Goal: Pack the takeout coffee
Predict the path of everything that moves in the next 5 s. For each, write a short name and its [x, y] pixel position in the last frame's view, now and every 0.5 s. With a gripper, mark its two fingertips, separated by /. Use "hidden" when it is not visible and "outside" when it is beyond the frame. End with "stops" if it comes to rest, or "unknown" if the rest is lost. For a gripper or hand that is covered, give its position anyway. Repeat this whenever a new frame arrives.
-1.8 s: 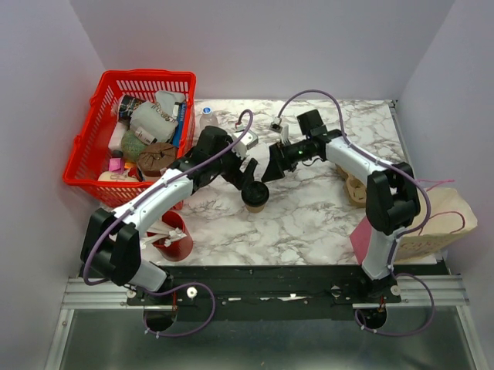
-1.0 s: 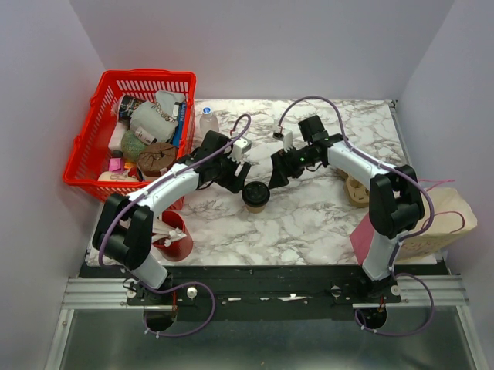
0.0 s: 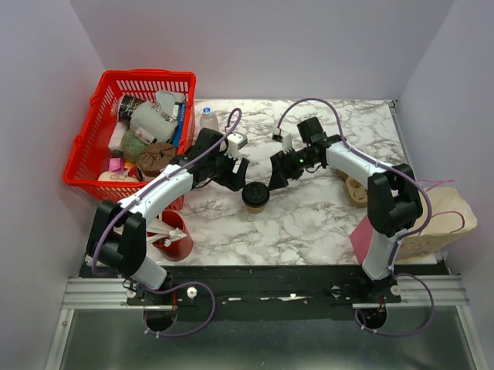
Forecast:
coffee cup with black lid: [255, 197] [255, 198] [253, 200] [252, 200] [254, 200] [254, 202] [243, 202] [243, 200] [245, 200] [244, 197] [240, 184]
robot's left gripper: [228, 175]/[245, 185] [228, 176]/[246, 186] [227, 179]/[245, 188] [228, 179]/[245, 188] [233, 176]/[248, 188] [239, 175]/[253, 187] [241, 179]/[254, 191] [240, 178]/[252, 192] [238, 188]/[242, 211] [241, 183]/[245, 206] [232, 173]/[240, 195]
robot's right gripper: [268, 189]/[279, 180] [267, 190]/[277, 182] [264, 191]/[274, 182] [263, 192]/[274, 183] [263, 188]/[273, 176] [263, 189]/[272, 176] [262, 187]/[271, 174] [264, 183]/[273, 168] [272, 179]/[281, 161] [276, 184]/[285, 165] [286, 176]/[299, 160]

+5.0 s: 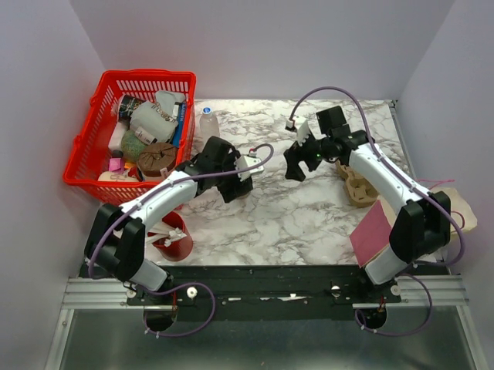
brown cardboard cup carrier: [357, 178] [357, 178] [357, 178] [357, 178] [357, 178] [357, 178] [357, 178] [357, 175] [350, 165] [325, 151] [309, 145]
robot's left gripper: [232, 173]/[240, 194] [226, 167]/[239, 186] [228, 151]/[244, 169] [230, 144]/[246, 163] [230, 143]/[248, 161] [230, 143]/[248, 161] [231, 144]/[248, 162] [231, 144]/[248, 162] [231, 144]/[249, 162] [231, 145]/[247, 163] [226, 142]/[242, 163]
robot's right gripper: [286, 176]/[299, 160] [305, 169]/[321, 156] [325, 164]/[343, 153] [351, 167]/[364, 160] [355, 172]/[367, 165] [354, 175]/[363, 170] [354, 175]/[363, 170] [355, 175]/[362, 171] [358, 162]/[365, 159] [333, 145]/[339, 140] [305, 146]/[309, 141]

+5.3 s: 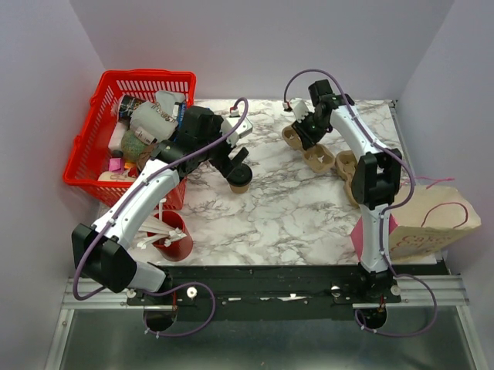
tan and pink paper bag: [412, 227] [412, 227] [412, 227] [412, 227] [412, 227] [412, 225] [392, 216] [345, 201] [307, 185] [294, 174] [293, 173]
robot's left gripper: [225, 144]/[240, 165] [226, 145]/[242, 166] [236, 147]/[250, 167] [329, 131]/[340, 153] [384, 167]/[390, 190] [388, 184]/[392, 195] [380, 184]/[380, 184] [320, 161]/[320, 161] [292, 153]/[292, 153] [272, 135]/[279, 148] [220, 125]/[235, 143]
robot's right gripper: [305, 148]/[309, 143] [304, 149]/[312, 140] [332, 130]/[342, 117] [383, 114]/[413, 107] [419, 103]/[454, 107] [412, 114]/[446, 118] [408, 111]/[442, 114] [387, 87]/[418, 87] [365, 73]/[393, 71] [358, 71]/[384, 69] [358, 72]/[385, 69]

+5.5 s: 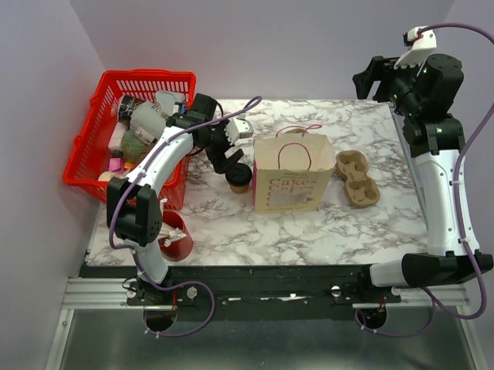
coffee cup with black lid: [239, 178] [239, 178] [236, 178] [230, 176] [222, 173] [225, 174] [224, 176] [224, 176] [224, 176] [224, 176] hidden
tan and pink paper bag: [293, 173] [293, 173] [291, 172] [287, 169] [277, 161] [278, 166] [291, 177] [290, 176] [288, 175] [272, 179] [243, 189]
brown cardboard cup carrier: [306, 153] [306, 153] [304, 151] [303, 147] [302, 142] stops
robot's left gripper: [226, 151]/[234, 171] [242, 158]/[248, 179] [240, 161]/[246, 181] [224, 160]/[232, 180] [212, 164]/[221, 182] [214, 161]/[224, 180] [217, 148]/[230, 169] [247, 107]/[257, 130] [279, 138]/[282, 147] [257, 149]/[257, 149] [229, 168]/[229, 168]
robot's right gripper: [356, 76]/[383, 73] [356, 78]/[384, 75] [355, 81]/[382, 78] [354, 81]/[382, 78] [351, 83]/[378, 80] [349, 89]/[376, 86] [337, 108]/[359, 99] [328, 118]/[348, 111] [326, 126]/[345, 118] [311, 131]/[326, 122] [304, 141]/[312, 135]

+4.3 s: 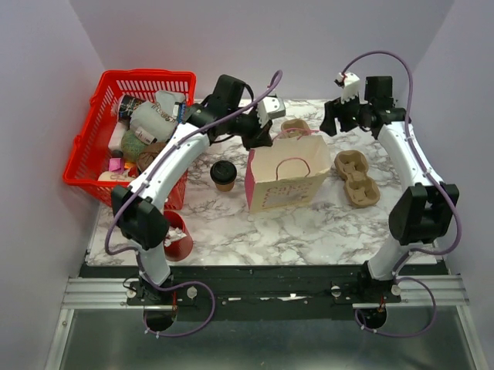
tan and pink paper bag: [286, 173] [243, 189] stops
brown cardboard cup carrier: [302, 143] [302, 143] [302, 143] [304, 146] [308, 158] [310, 164] stops
robot's left gripper: [272, 144]/[272, 144] [230, 162]/[230, 162] [227, 166]/[227, 166] stops
robot's right gripper: [320, 128]/[336, 119] [302, 138]/[314, 130] [309, 150]/[311, 148] [310, 164]/[312, 163] [317, 178]/[319, 176] [309, 160]/[319, 154] [305, 163]/[315, 157] [306, 165]/[316, 158] [305, 166]/[314, 160] stops

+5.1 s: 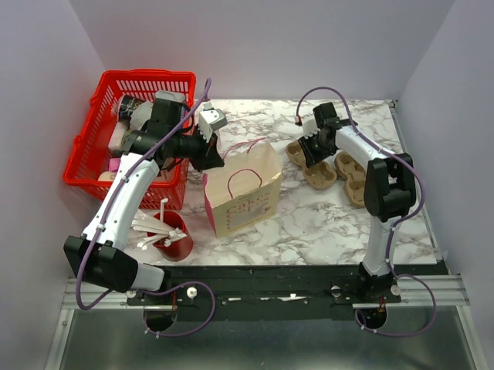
tan and pink paper bag: [242, 190] [252, 186] [275, 170] [290, 160] [288, 169] [287, 175] [284, 179] [284, 179] [284, 177] [287, 177] [289, 168]
brown cardboard cup carrier: [311, 165] [311, 140] [306, 110] [298, 100] [280, 145] [286, 164] [287, 174] [287, 173] [288, 174] [294, 175] [296, 177]
robot's left gripper: [224, 163]/[224, 163] [231, 157]/[231, 157] [260, 128]/[260, 128] [272, 128]/[272, 128] [270, 136]/[270, 136] [269, 144]/[269, 144] [267, 150]/[267, 150] [267, 151]/[267, 151] [267, 152]/[267, 152] [269, 146]/[269, 146] [276, 145]/[276, 145]
robot's right gripper: [307, 165]/[314, 162] [308, 142]/[314, 138] [326, 67]/[334, 61] [299, 112]/[302, 102] [286, 151]/[285, 140] [288, 169]/[286, 159] [291, 175]/[288, 165] [288, 173]/[285, 163] [291, 172]/[288, 163] [296, 174]/[294, 165] [295, 183]/[293, 174]

